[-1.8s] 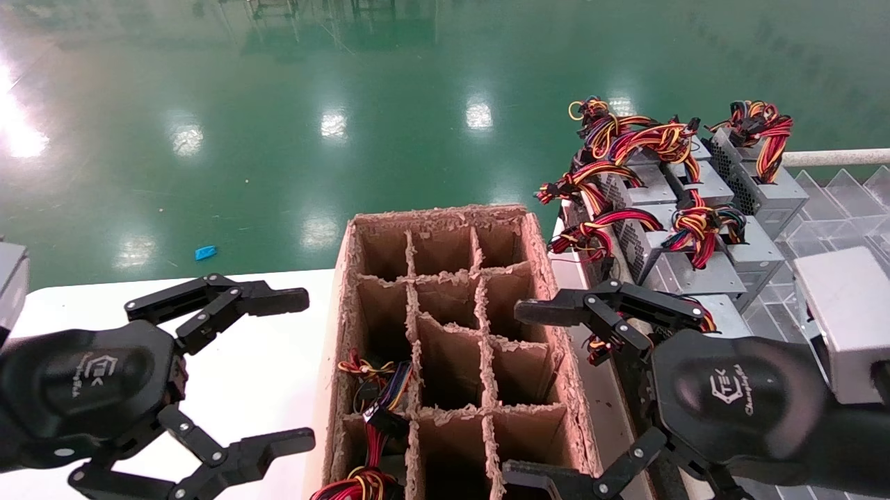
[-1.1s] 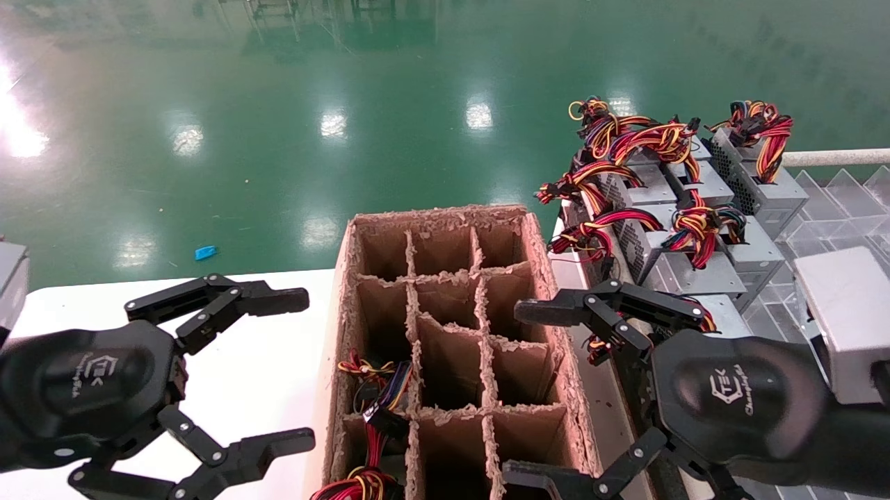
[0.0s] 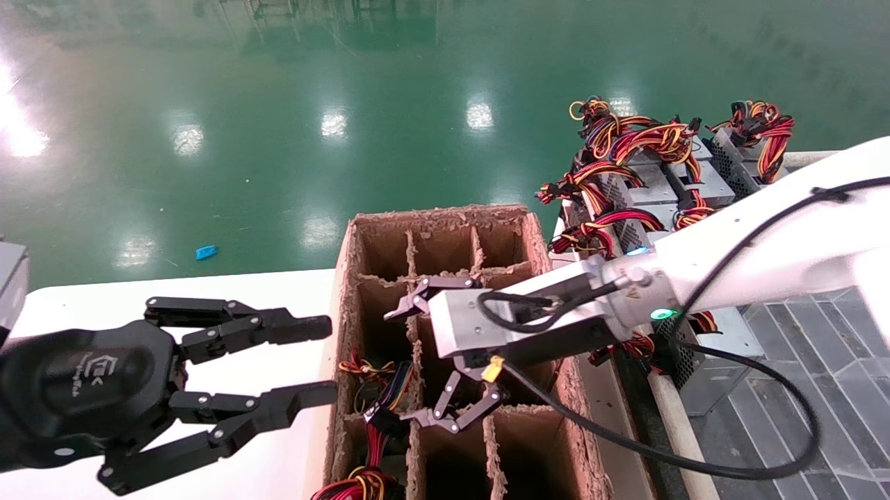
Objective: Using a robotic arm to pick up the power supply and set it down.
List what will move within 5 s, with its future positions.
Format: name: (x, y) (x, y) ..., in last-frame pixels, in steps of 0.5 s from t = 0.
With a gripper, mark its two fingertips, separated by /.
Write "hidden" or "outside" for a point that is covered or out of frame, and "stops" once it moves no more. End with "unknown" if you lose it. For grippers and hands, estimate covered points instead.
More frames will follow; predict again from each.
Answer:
gray power supply with colored cables: (388, 399) (388, 399) (388, 399) (388, 399) (387, 386) (389, 335) (412, 233) (566, 217) (720, 201) (846, 210) (854, 297)
robot's left gripper: (331, 396)/(327, 325) (336, 368)/(335, 347) (336, 361)/(336, 354) stops
robot's right gripper: (412, 413)/(400, 336) (399, 404)/(386, 335) (392, 397)/(382, 350) (387, 385)/(383, 368) (378, 351)/(377, 346) (382, 258)/(380, 254) (426, 111)/(424, 105) outside outside outside outside

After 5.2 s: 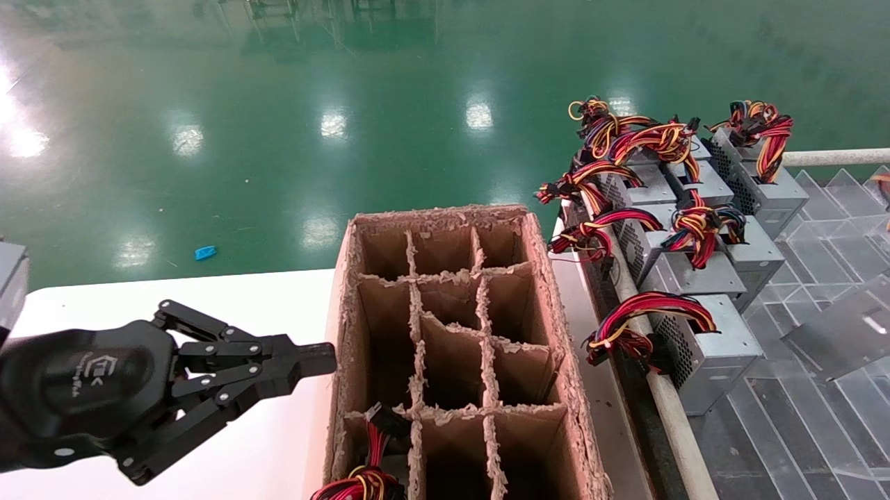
gray power supply with colored cables: (854, 326) (823, 294) (839, 279) (826, 265) (819, 285) stops
robot's left gripper: (336, 361)/(336, 354) (336, 361)/(336, 354) (336, 361)/(336, 354) (336, 361)/(336, 354) (336, 361)/(336, 354) (336, 361)/(336, 354) (336, 361)/(336, 354) (336, 361)/(336, 354) (336, 361)/(336, 354) (336, 370)/(335, 346) (331, 397)/(327, 324)
robot's right gripper: outside outside outside (865, 173)/(865, 169) (843, 200)/(843, 196) (844, 211)/(844, 201) (856, 232)/(855, 193) (775, 237)/(774, 163) (662, 306)/(658, 220) (576, 373)/(574, 277) (528, 436)/(531, 321)

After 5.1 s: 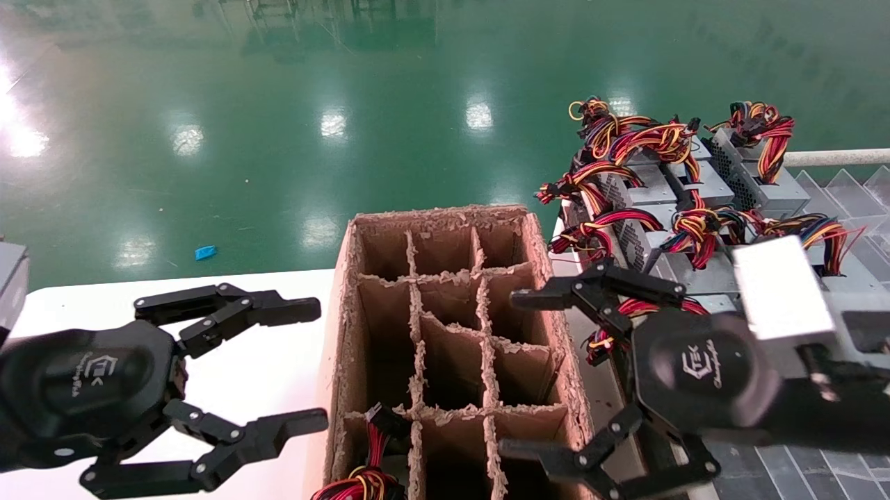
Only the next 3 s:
robot's left gripper: (328, 404)/(324, 319) (315, 430)/(310, 303) (311, 437)/(306, 300) stops
robot's right gripper: (525, 447)/(528, 328) (535, 477)/(538, 344) stops

